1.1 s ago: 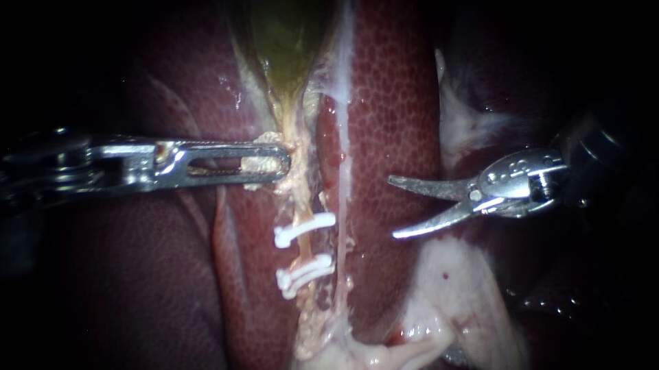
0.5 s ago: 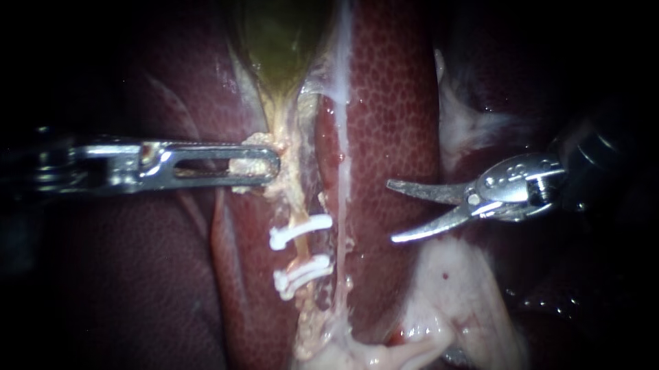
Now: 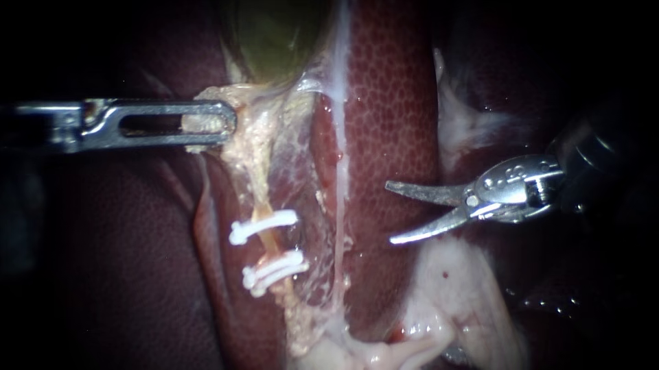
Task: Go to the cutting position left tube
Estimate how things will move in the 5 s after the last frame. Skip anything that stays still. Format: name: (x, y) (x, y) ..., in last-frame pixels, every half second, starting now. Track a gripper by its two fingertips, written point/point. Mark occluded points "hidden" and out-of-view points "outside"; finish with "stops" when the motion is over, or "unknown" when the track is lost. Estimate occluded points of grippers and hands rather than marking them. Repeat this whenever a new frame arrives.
right gripper: (386, 185)/(390, 242) (384, 186)/(388, 243) (352, 189)/(347, 243) (319, 204)/(312, 254) (296, 216)/(293, 264) (280, 221)/(275, 263) (275, 229)/(270, 273) (268, 236)/(259, 279) (261, 242)/(255, 284) (249, 246)/(244, 284) (238, 244)/(234, 278)

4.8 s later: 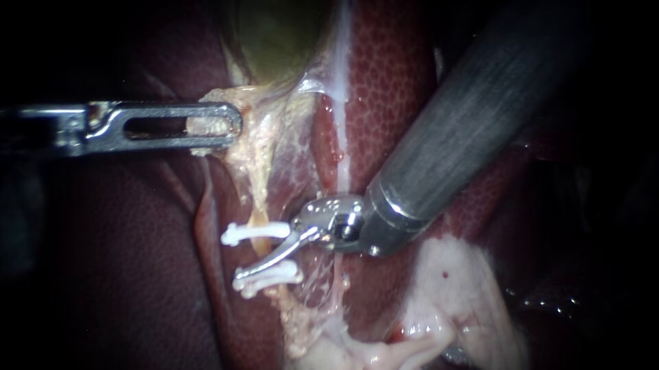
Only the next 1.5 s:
right gripper: (240, 244)/(235, 276) (234, 245)/(231, 280) (222, 244)/(225, 282) (223, 243)/(227, 277)

